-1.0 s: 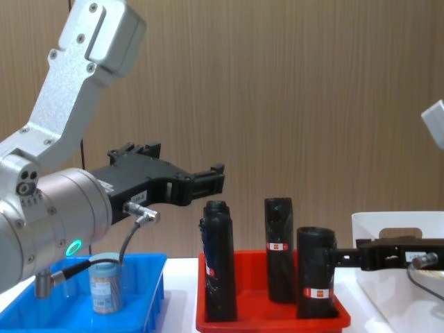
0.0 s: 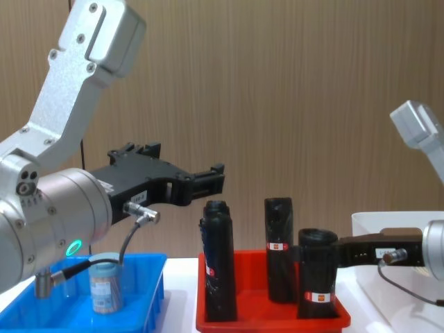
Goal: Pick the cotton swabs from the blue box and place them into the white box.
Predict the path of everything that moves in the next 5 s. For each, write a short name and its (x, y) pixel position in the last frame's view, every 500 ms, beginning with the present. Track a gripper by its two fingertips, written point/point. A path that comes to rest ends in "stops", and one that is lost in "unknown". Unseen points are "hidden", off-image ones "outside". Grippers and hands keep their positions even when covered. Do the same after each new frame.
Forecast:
black garbage bag roll: (318, 285) (315, 273) (313, 261) (331, 221) (366, 178) (404, 168) (433, 227) (440, 279) hidden hidden hidden
right gripper: (295, 255)/(321, 248) (293, 239)/(318, 234) (291, 224)/(316, 220) (311, 181)/(338, 180) (345, 139)/(376, 141) (383, 130)/(416, 133) (410, 142)/(439, 145) (419, 152)/(443, 155) (423, 155)/(443, 157) stops

